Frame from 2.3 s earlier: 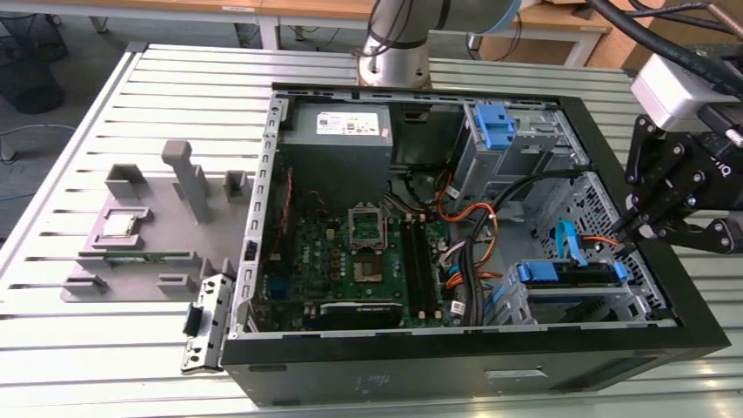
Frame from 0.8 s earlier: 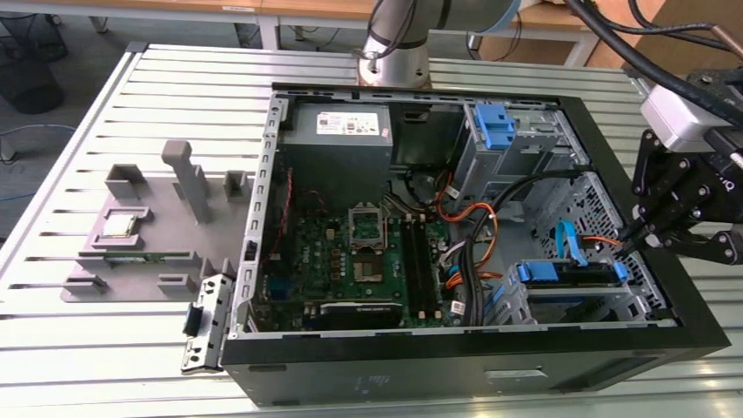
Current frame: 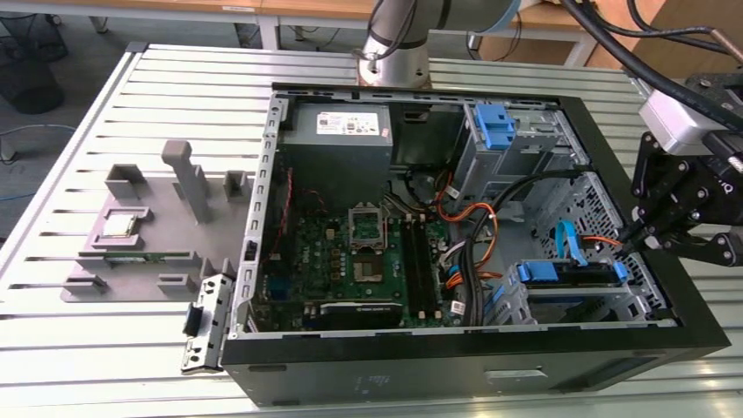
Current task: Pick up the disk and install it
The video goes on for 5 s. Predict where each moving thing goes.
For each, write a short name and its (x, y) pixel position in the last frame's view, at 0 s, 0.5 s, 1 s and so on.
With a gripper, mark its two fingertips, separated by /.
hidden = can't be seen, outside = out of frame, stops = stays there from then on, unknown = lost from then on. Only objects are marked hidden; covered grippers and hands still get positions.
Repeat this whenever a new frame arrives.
gripper: (627, 240)/(631, 247) (624, 234)/(634, 253) (624, 236)/(634, 255) (626, 237)/(635, 256) (623, 239)/(632, 258) (618, 240)/(627, 258) stops

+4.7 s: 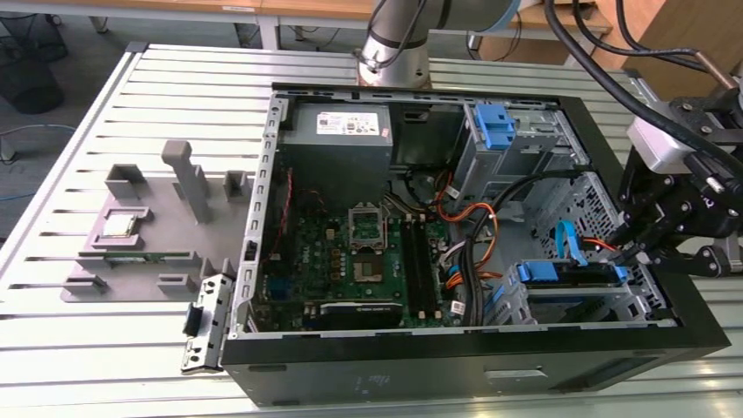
gripper: (614, 243)/(623, 261) (614, 243)/(623, 261) (614, 244)/(622, 260) (615, 246)/(620, 257) (607, 247)/(612, 257) (603, 247)/(608, 258) (602, 248)/(607, 259) (600, 249)/(604, 260) stops

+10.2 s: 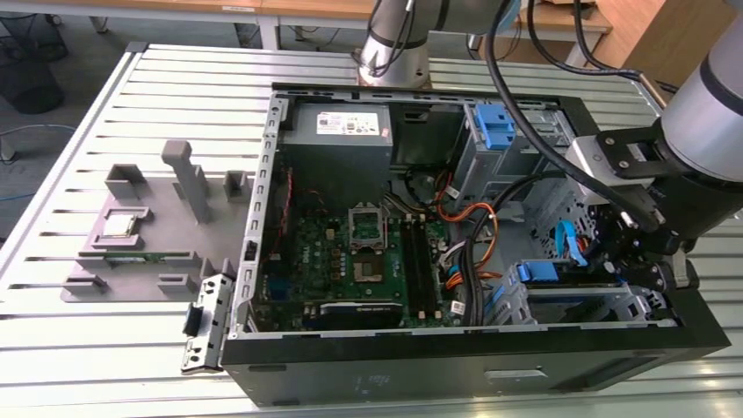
gripper: (592, 258)/(596, 268) (590, 255)/(598, 272) (590, 251)/(599, 274) (595, 246)/(605, 269) (600, 242)/(610, 265) (598, 242)/(608, 265) (587, 243)/(597, 266) (586, 243)/(596, 266) (586, 243)/(596, 266) (588, 241)/(598, 265) (594, 236)/(604, 259)

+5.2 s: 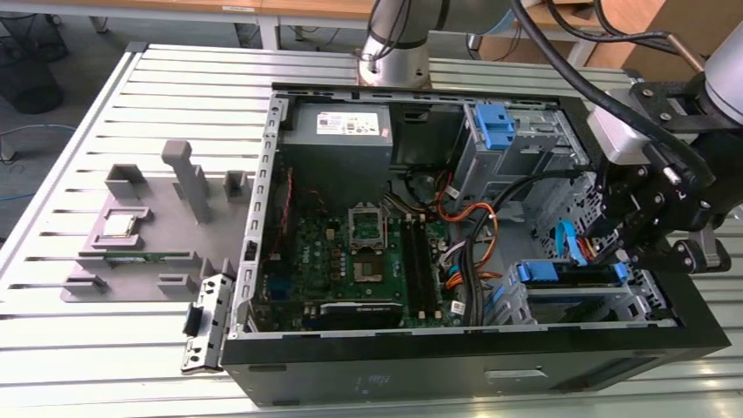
gripper: (594, 235)/(604, 259) (594, 235)/(604, 259) (596, 242)/(601, 252) (599, 247)/(599, 247) (594, 247)/(594, 247) (596, 247)/(596, 247) (603, 248)/(603, 248) (605, 251)/(605, 251) (608, 253)/(608, 253) stops

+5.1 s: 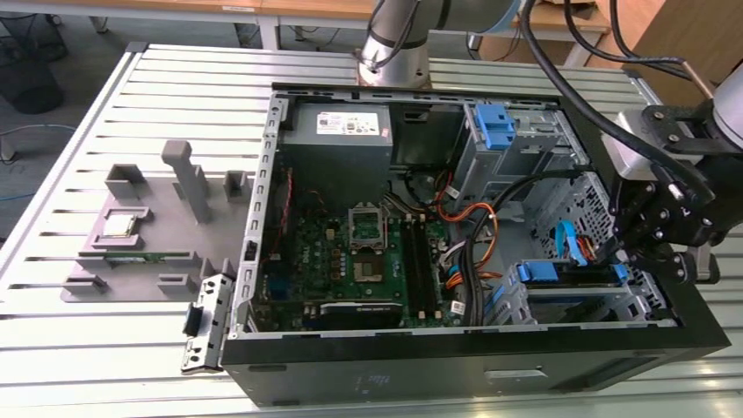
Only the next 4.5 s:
gripper: (605, 257)/(605, 258) (603, 259)/(603, 259) (602, 259)/(602, 260) (601, 260)/(601, 260) (603, 258)/(603, 258) (611, 251)/(611, 251) (613, 249)/(613, 249) (604, 249)/(604, 250) (590, 250)/(590, 250) (593, 247)/(593, 247)

